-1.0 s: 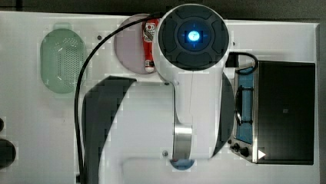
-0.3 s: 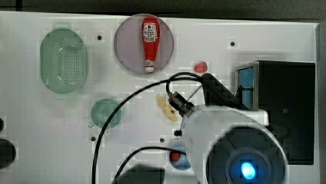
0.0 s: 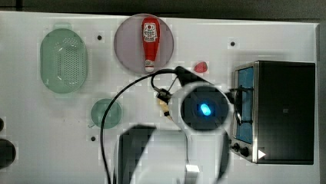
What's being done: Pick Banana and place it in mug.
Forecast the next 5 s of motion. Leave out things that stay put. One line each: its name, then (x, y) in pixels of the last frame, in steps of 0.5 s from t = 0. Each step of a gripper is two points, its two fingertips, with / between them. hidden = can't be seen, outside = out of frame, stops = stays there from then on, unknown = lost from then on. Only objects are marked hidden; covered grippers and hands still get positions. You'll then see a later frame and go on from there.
peeled yellow banana: (167, 108) (167, 108) (167, 108) hidden (170, 110) (169, 112) hidden (112, 128) hidden hidden (106, 114)
gripper: (191, 115)/(166, 102) (180, 119)/(159, 123) (180, 105)/(161, 112) (177, 111)/(168, 114) (179, 110)/(170, 113) (181, 112)/(170, 116) (157, 103)/(144, 108) (117, 127)/(104, 130) (98, 120)/(86, 121) (111, 112)/(95, 113) (115, 107)/(91, 109)

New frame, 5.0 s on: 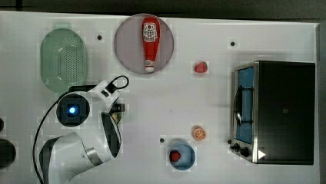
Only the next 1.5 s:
gripper: (115, 108)/(91, 109) (126, 105)/(100, 104) (188, 99)/(154, 85) (213, 124)/(185, 100)

